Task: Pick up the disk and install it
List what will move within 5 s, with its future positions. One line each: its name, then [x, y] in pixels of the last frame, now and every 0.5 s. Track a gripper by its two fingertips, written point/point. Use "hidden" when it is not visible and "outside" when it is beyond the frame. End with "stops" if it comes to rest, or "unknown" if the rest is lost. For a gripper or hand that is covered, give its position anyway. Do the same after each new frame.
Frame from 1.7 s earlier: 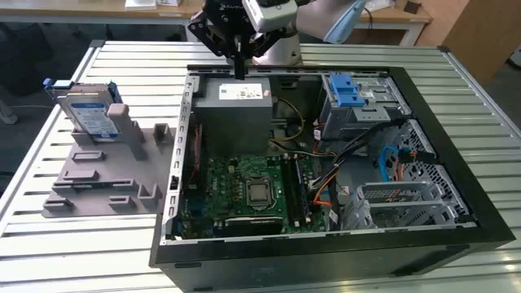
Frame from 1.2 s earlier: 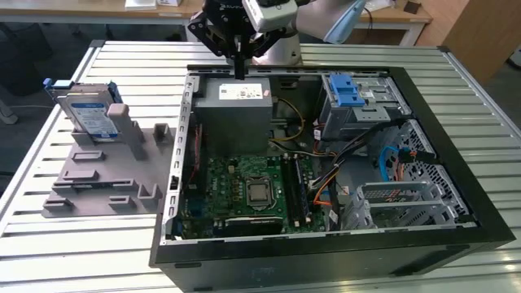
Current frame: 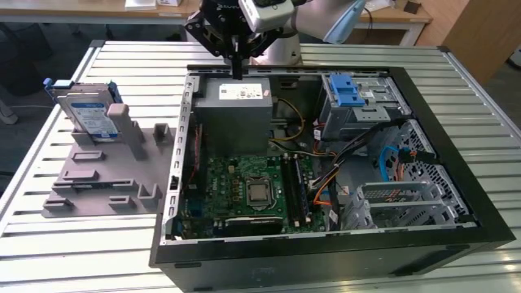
gripper: [240, 79]/[240, 79] [239, 79]/[239, 79] [238, 79]/[238, 79] [236, 79]/[236, 79] [235, 79]/[234, 79] [234, 79]/[233, 79] [232, 79]/[232, 79] [231, 80]/[231, 80] [229, 80]/[229, 80] stops

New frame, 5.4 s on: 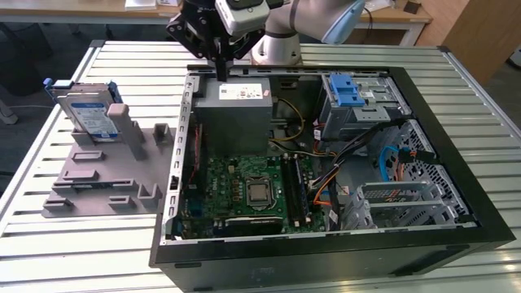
gripper: [226, 80]/[225, 80] [224, 81]/[224, 81] [223, 81]/[222, 81] [222, 81]/[221, 81] [220, 82]/[220, 82] [219, 82]/[218, 82] [217, 82]/[217, 82] [216, 82]/[215, 82] [214, 83]/[214, 83] stops

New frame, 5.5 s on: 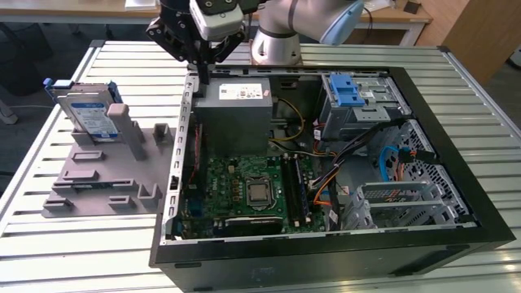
gripper: [209, 83]/[208, 83] [207, 84]/[207, 84] [205, 84]/[205, 84] [204, 84]/[203, 84] [202, 85]/[201, 85] [200, 85]/[200, 85] [198, 86]/[197, 86] [195, 86]/[195, 86] [193, 86]/[192, 86] [190, 87]/[189, 87] [185, 86]/[185, 86]

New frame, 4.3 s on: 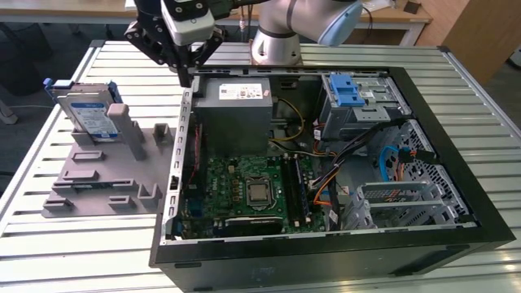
gripper: [191, 87]/[191, 87] [187, 87]/[187, 87] [182, 85]/[182, 85] [180, 84]/[179, 84] [177, 83]/[177, 83] [175, 83]/[175, 83] [173, 82]/[173, 82] [170, 82]/[169, 82] [167, 82]/[167, 82] [164, 82]/[164, 82] [161, 81]/[161, 81]

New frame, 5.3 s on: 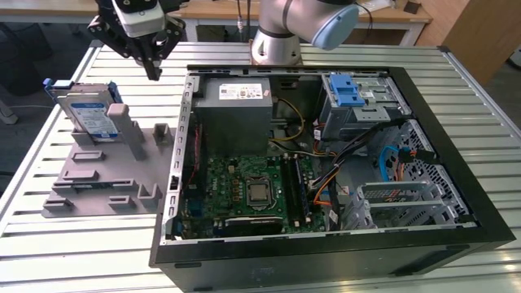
gripper: [159, 80]/[159, 80] [155, 80]/[154, 80] [150, 80]/[150, 80] [146, 80]/[146, 80] [143, 80]/[143, 80] [140, 80]/[139, 80] [136, 80]/[135, 80] [128, 80]/[127, 80] [121, 78]/[120, 78] [116, 77]/[116, 77] [113, 77]/[113, 77]

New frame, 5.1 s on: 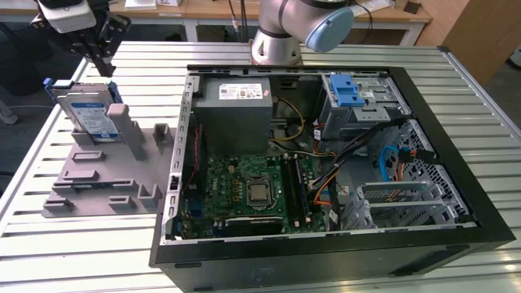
gripper: [112, 77]/[112, 77] [109, 77]/[109, 77] [106, 77]/[106, 77] [103, 77]/[103, 77] [99, 77]/[99, 77] [95, 77]/[95, 77] [91, 77]/[90, 77] [87, 77]/[86, 77] [80, 75]/[80, 75] [74, 73]/[74, 73] [67, 73]/[67, 73]

